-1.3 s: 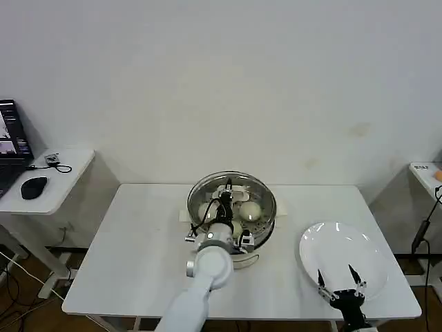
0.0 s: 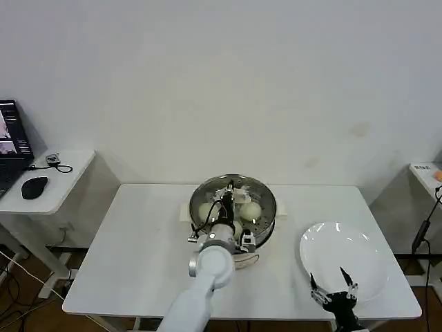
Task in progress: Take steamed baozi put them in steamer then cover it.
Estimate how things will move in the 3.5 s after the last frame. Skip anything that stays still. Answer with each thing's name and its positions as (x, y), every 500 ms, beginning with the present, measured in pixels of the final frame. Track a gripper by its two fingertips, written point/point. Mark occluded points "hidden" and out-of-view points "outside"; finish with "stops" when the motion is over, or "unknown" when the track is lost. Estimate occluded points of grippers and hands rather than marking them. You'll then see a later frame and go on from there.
left gripper: (232, 180)/(231, 194) (231, 178)/(230, 199) (216, 184)/(222, 208) (166, 203)/(189, 222) (130, 238)/(160, 244) (104, 264)/(137, 261) (108, 269)/(142, 267) (110, 272)/(144, 270)
right gripper: (311, 273)/(340, 267) (310, 272)/(340, 267) (308, 273)/(338, 267) (307, 272)/(337, 265) (308, 271)/(338, 265) (308, 272)/(338, 266) (304, 274)/(334, 267) (301, 275)/(331, 268)

